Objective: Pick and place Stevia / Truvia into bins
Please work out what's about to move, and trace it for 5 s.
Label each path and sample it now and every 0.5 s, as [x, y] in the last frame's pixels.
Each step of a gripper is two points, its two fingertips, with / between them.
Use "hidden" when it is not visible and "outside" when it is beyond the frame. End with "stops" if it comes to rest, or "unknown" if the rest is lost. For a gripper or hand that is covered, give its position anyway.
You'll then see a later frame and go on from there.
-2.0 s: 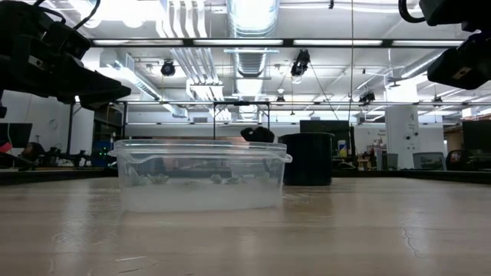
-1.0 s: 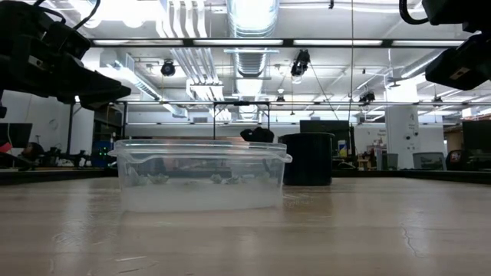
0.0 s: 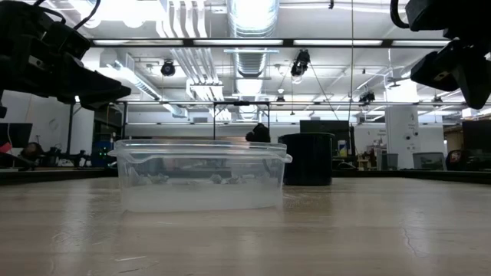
robot's right gripper: outside/[479, 105] outside/[479, 106] outside/[474, 112] outside/[489, 126] outside outside outside outside outside [374, 119]/[374, 119] [320, 80]/[320, 80]

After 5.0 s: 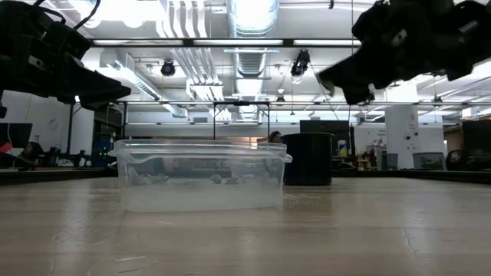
small crumpled sweetener packet: [328, 86] [292, 75] [259, 104] [252, 108] [246, 112] [248, 114] [247, 114] [247, 112] [251, 113] [248, 140] [246, 168]
robot's right gripper: [320, 80]/[320, 80] [288, 68]/[288, 68] [255, 95]/[255, 95] [242, 110]/[242, 110] [242, 102]/[242, 102] [243, 106]/[243, 107] [244, 103]/[243, 111] [245, 97]/[243, 107] [248, 104]/[247, 104] [247, 102]/[245, 105] [246, 100]/[244, 108]

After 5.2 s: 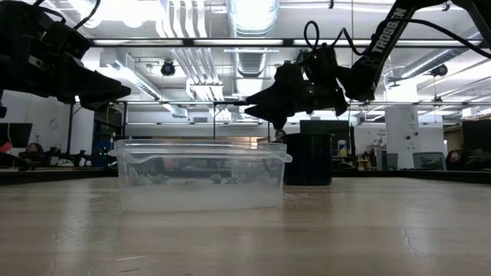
robot's right gripper: [246, 100]/[244, 109] [246, 102]/[245, 115] [245, 94]/[241, 108] [282, 74]/[278, 89] [337, 40]/[327, 57] [372, 8]/[354, 28] [386, 9]/[368, 28] [401, 14]/[382, 32] [395, 50]/[382, 62] [395, 61]/[382, 70] [395, 62]/[382, 69]

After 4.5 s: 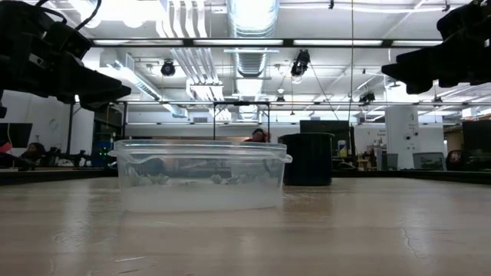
robot's left gripper: [127, 100]/[120, 96] [128, 97]/[121, 92] [132, 83]/[125, 78] [139, 62]/[133, 52] [148, 62]/[142, 51] [158, 94]/[152, 87] [140, 140]/[136, 138] [142, 157]/[139, 158] [141, 174]/[139, 177] [145, 181]/[143, 184] [150, 177]/[148, 179]

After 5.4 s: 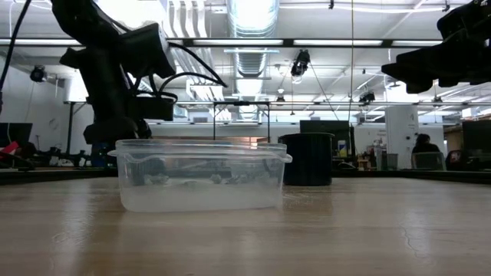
white and green sweetener packet: [140, 180] [140, 180] [209, 129] [232, 122] [242, 127] [247, 130] [246, 133] [243, 154] [241, 175] [240, 179] [240, 179]
robot's left gripper: [151, 183]/[149, 186] [150, 186]/[149, 186] [201, 149]/[201, 149] [248, 106]/[248, 106] [253, 124]/[253, 124] [253, 123]/[253, 123] [249, 124]/[257, 122] [248, 126]/[257, 124] [254, 125]/[254, 125] [249, 107]/[250, 107] [231, 98]/[231, 98]

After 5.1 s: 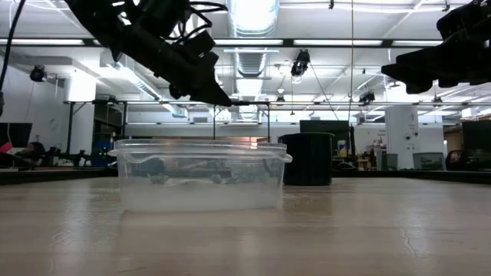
white and green sweetener packet: [158, 179] [158, 179] [158, 179] [158, 179] [158, 179] [158, 179] [158, 179] [165, 176] [189, 165] [215, 147] [234, 126]
robot's left gripper: [230, 99]/[230, 99] [231, 110]/[232, 110] [220, 120]/[227, 120] [184, 125]/[192, 123] [163, 151]/[173, 151] [156, 174]/[165, 176] [158, 178]/[167, 181] [164, 179]/[165, 180] [197, 165]/[197, 165] [223, 143]/[223, 143] [239, 120]/[239, 120]

